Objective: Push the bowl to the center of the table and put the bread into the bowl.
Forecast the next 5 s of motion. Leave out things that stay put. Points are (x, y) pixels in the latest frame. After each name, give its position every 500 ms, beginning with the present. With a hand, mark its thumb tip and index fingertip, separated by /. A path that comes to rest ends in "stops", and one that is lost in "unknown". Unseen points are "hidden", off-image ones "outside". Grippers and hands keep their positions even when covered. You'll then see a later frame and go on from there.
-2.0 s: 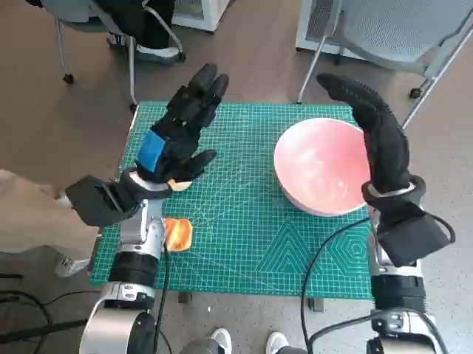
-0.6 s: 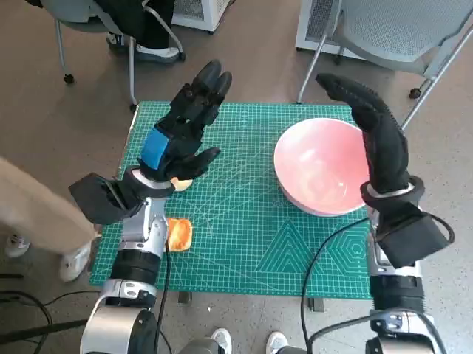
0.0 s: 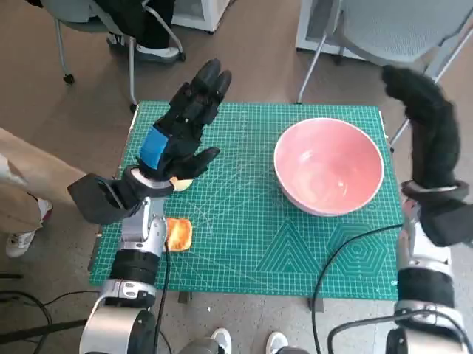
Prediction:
pink bowl: (328, 167) (328, 167) (328, 167) (328, 167) (328, 167) (328, 167) (328, 167) (326, 168) (321, 168) (310, 170) (300, 173)
left robot hand: (217, 151)/(228, 73) (218, 151)/(229, 73) (216, 152)/(226, 75) (213, 154)/(223, 76) (210, 156)/(220, 78) (207, 157)/(216, 80) (204, 157)/(213, 81) (204, 157)/(211, 80) stops
right robot hand: (418, 107)/(385, 71) (461, 98)/(404, 75) (453, 101)/(400, 87) (444, 109)/(398, 101) (435, 117)/(395, 114) (432, 122)/(396, 119) (430, 125)/(395, 123) (424, 126)/(389, 125) (413, 127)/(380, 126) (400, 128)/(367, 128) (384, 130)/(353, 130)
human hand on the right: outside outside outside outside (18, 69)/(24, 68) (26, 63)/(32, 64) outside outside outside outside outside

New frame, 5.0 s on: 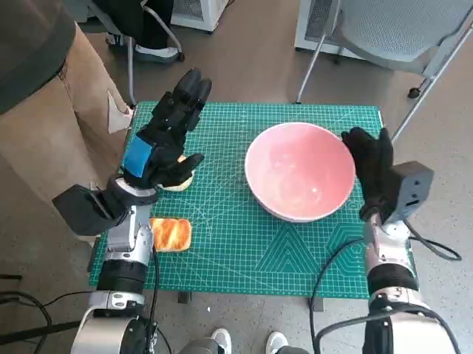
pink bowl: (300, 173) (289, 176) (280, 178) (274, 181) stops
left robot hand: (202, 156)/(208, 81) (201, 156)/(207, 81) (200, 156)/(205, 81) (200, 155)/(204, 81) (200, 156)/(204, 82) (200, 157)/(204, 83) (203, 160)/(208, 88) (205, 160)/(210, 88) (186, 190)/(200, 117) (163, 228)/(186, 153) (141, 265)/(172, 188)
right robot hand: (384, 130)/(353, 130) (369, 129)/(339, 130) (356, 128)/(327, 129) (349, 126)/(320, 126) (360, 119)/(329, 118) (391, 101)/(351, 91) (359, 110)/(321, 83) (350, 111)/(312, 81) (346, 112)/(309, 81) (343, 114)/(305, 81) (339, 115)/(302, 82)

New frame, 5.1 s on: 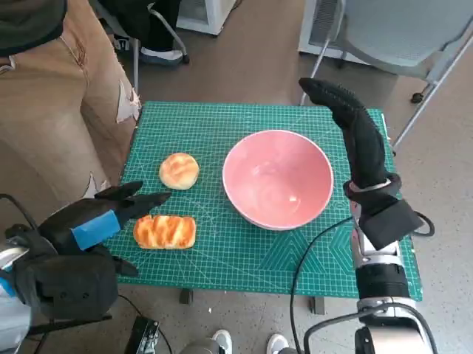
oblong golden bread: (161, 234) (161, 234) (161, 234) (161, 234) (161, 234) (161, 234) (160, 238) (158, 245) stops
left robot hand: (136, 273)/(169, 195) (141, 274)/(177, 202) (145, 268)/(182, 200) (148, 260)/(185, 195) (151, 257)/(187, 196) (155, 256)/(189, 200) (157, 252)/(187, 211) (158, 245)/(183, 227) (158, 243)/(182, 229) (158, 242)/(181, 228) (161, 228)/(182, 213)
right robot hand: (338, 115)/(302, 82) (339, 116)/(301, 84) (340, 117)/(303, 85) (342, 119)/(306, 87) (343, 119)/(307, 87) (344, 119)/(308, 87) (345, 119)/(309, 87) stops

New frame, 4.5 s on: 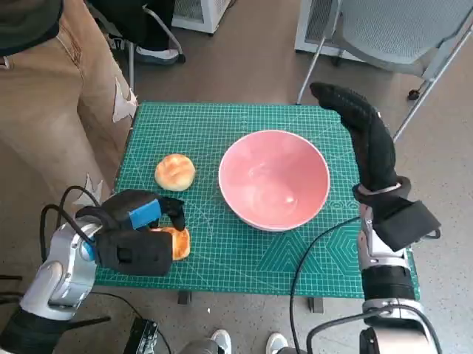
left robot hand: (158, 242)/(181, 228) (161, 228)/(182, 213) (165, 214)/(184, 200) (165, 214)/(188, 199) (162, 237)/(190, 209) (158, 269)/(194, 212) (163, 275)/(194, 210) (169, 269)/(200, 207) (171, 269)/(199, 209) (169, 265)/(195, 221) (167, 262)/(191, 234)

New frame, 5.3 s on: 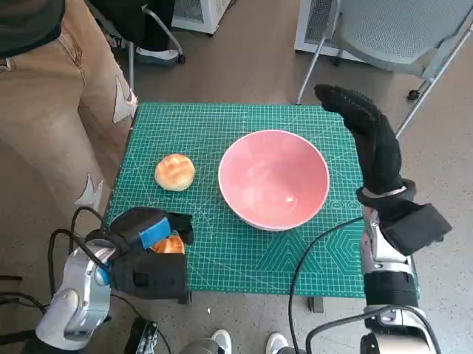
oblong golden bread: (155, 254) (155, 254) (155, 254) (155, 255) (153, 256) (153, 256) (154, 254) (159, 246) (157, 240) stops
left robot hand: (166, 260)/(189, 242) (168, 257)/(191, 240) (169, 254)/(192, 236) (171, 242)/(192, 227) (174, 231)/(192, 218) (171, 234)/(191, 218) (155, 258)/(184, 219) (148, 281)/(177, 213) (155, 279)/(177, 208) (159, 272)/(179, 203) (161, 265)/(181, 199)
right robot hand: (350, 122)/(317, 89) (350, 123)/(316, 90) (349, 123)/(315, 91) (349, 123)/(315, 91) (348, 123)/(315, 91) (348, 123)/(314, 91) (345, 123)/(311, 92) (340, 126)/(306, 95) stops
human hand on the left: outside outside outside outside outside (38, 163)/(35, 181) (124, 238)/(122, 271) (141, 225)/(135, 262) (115, 200)/(92, 240) (74, 171)/(62, 195) (40, 146)/(42, 154)

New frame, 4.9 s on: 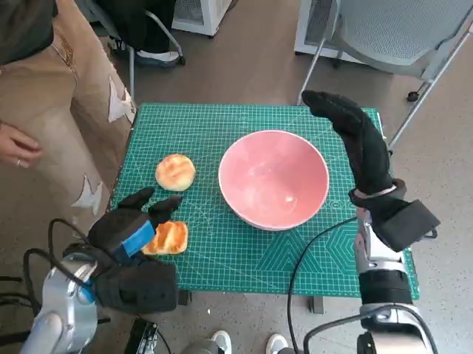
oblong golden bread: (157, 239) (157, 239) (157, 239) (157, 236) (157, 237) (159, 237) (174, 194) (193, 158) (228, 149) (259, 142) (270, 145)
left robot hand: (160, 265)/(181, 198) (162, 263)/(181, 203) (164, 260)/(180, 208) (164, 255)/(180, 214) (161, 251)/(180, 223) (163, 251)/(182, 224) (175, 213)/(201, 175) (191, 182)/(223, 135) (223, 171)/(258, 131) (252, 163)/(288, 128) (264, 165)/(299, 133)
right robot hand: (338, 125)/(305, 96) (340, 125)/(306, 95) (342, 125)/(308, 95) (343, 125)/(310, 94) (344, 125)/(310, 94) (344, 125)/(310, 95) (341, 124)/(308, 94) (340, 123)/(306, 93) (342, 124)/(308, 93) (345, 124)/(311, 94) (348, 125)/(314, 96)
human hand on the left: (38, 146)/(41, 154) (44, 147)/(46, 156) (49, 149)/(51, 157) (52, 151)/(53, 158) (51, 152)/(52, 159) (49, 153)/(50, 159) (25, 134)/(30, 150) (5, 119)/(14, 142) outside outside (18, 92)/(30, 103)
human hand on the right: outside outside outside outside outside outside outside (62, 49)/(81, 75) (45, 53)/(54, 78) (28, 61)/(30, 84) (8, 85)/(16, 96)

